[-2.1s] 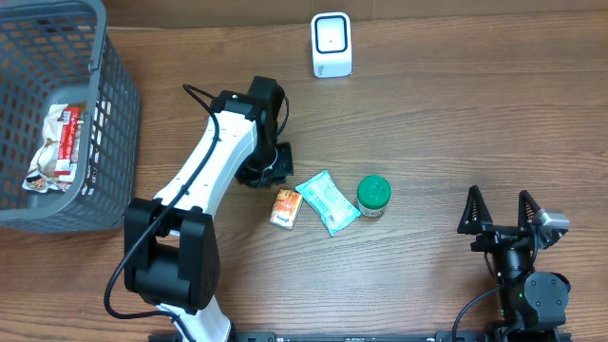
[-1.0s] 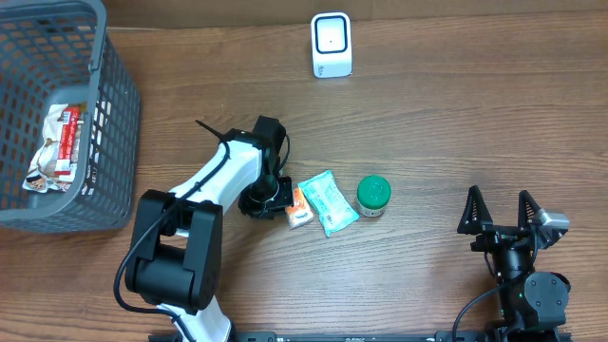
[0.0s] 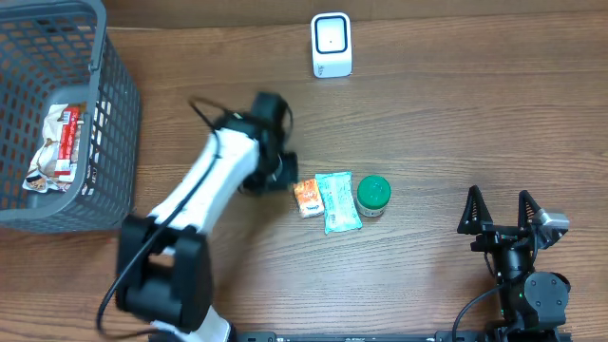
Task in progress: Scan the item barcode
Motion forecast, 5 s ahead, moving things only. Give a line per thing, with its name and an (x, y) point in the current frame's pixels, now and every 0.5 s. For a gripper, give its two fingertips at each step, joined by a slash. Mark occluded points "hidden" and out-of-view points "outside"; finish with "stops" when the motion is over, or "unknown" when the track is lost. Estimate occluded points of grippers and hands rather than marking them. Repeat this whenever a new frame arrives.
robot's left gripper: (283, 183)/(285, 183) (125, 50)/(171, 38) outside/(21, 68) (12, 120)/(60, 109) (56, 140)/(100, 135) (69, 149)/(100, 146) (76, 150)/(89, 149) (69, 131)/(69, 131) (59, 142)/(85, 135) (56, 152)/(98, 141) (77, 150)/(91, 146)

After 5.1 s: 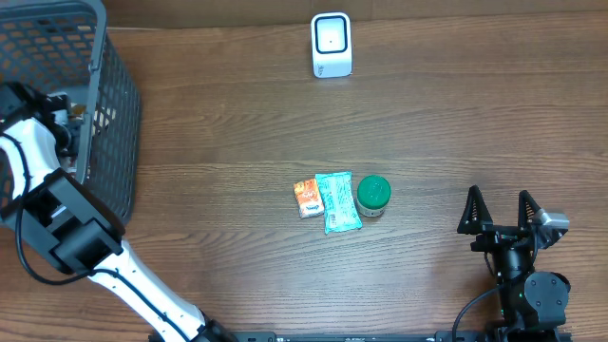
beige snack pouch: (59, 144) (58, 146) (26, 109) (46, 84) (163, 99) (239, 159) (244, 190) stops
red stick sachet: hidden (67, 142) hidden hidden hidden (235, 158) (241, 186) (237, 190) stops
robot's left gripper: (81, 147)/(83, 147) (75, 146)/(76, 145) (19, 104)/(21, 103) (21, 57)/(23, 56) (180, 102)/(182, 102) (243, 159)/(245, 159) (234, 188)/(263, 183) (227, 189)/(269, 181) (175, 163)/(220, 148) (143, 174)/(187, 152) (143, 174)/(187, 152)

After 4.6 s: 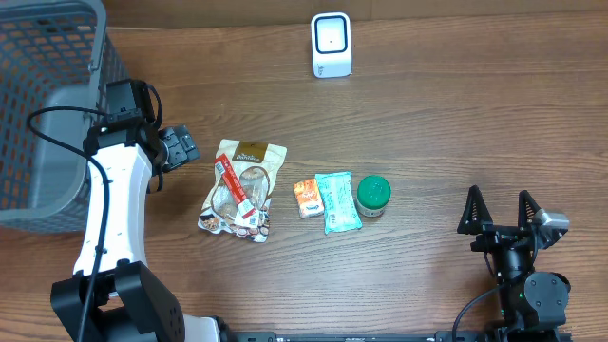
robot's right gripper: (475, 188)/(520, 194) (475, 188)/(520, 194) (475, 188)/(520, 194) (475, 188)/(520, 194) (475, 188)/(520, 194) (467, 194)/(513, 197) (525, 163)/(583, 171) (470, 114)/(517, 125) (423, 123)/(435, 128) (383, 148)/(398, 149) (311, 182)/(329, 177)

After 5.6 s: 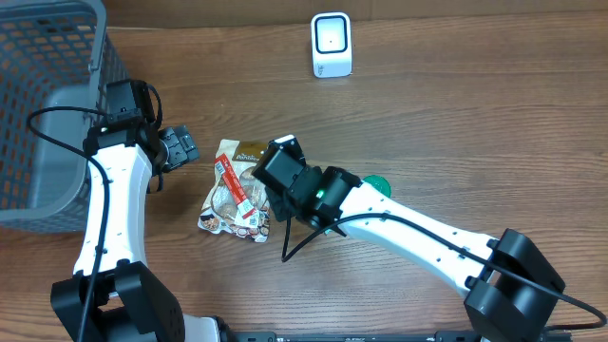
robot's right gripper: (280, 193)/(294, 187) (285, 201)/(298, 195) (290, 206)/(303, 200) (294, 210)/(307, 204) (295, 203)/(310, 196) (294, 200)/(309, 193) (296, 203)/(308, 198) (299, 202)/(305, 199) (296, 203)/(307, 198) (302, 201)/(302, 201) (292, 196)/(292, 196)

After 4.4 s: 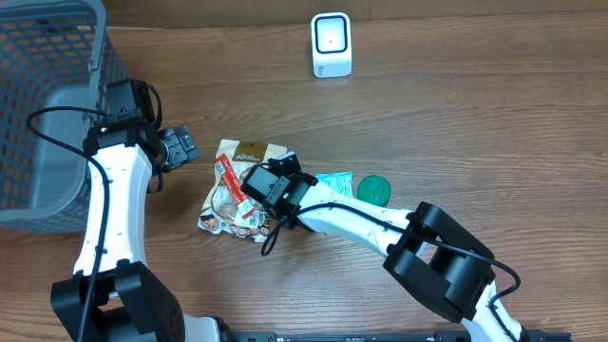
small orange pack: hidden hidden (294, 180) (297, 190) (298, 195) (301, 195) (303, 195) (293, 194) (285, 198) (289, 201) (292, 200)
robot's right gripper: (301, 201)/(302, 201) (296, 201)/(296, 201) (290, 178)/(290, 178) (294, 195)/(294, 195) (296, 193)/(296, 193) (299, 195)/(299, 195) (298, 195)/(302, 195) (289, 189)/(289, 189) (280, 200)/(280, 200) (281, 202)/(281, 202) (284, 196)/(284, 196)

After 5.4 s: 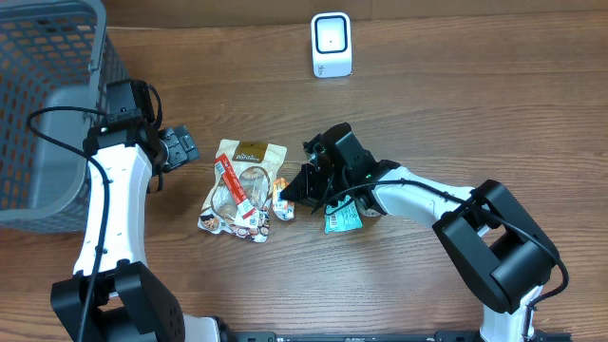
small orange pack: (283, 199) (293, 196) (298, 192) (283, 191) (284, 207) (282, 208) (278, 210) (278, 210) (278, 210) (282, 209) (285, 208)
robot's right gripper: (282, 196)/(282, 196) (292, 196)/(292, 196) (291, 187)/(291, 187) (279, 184)/(279, 184) (283, 206)/(283, 206) (281, 205)/(287, 207) (287, 204)/(293, 205) (290, 206)/(290, 206) (284, 205)/(284, 205) (293, 208)/(293, 208) (294, 211)/(294, 211)

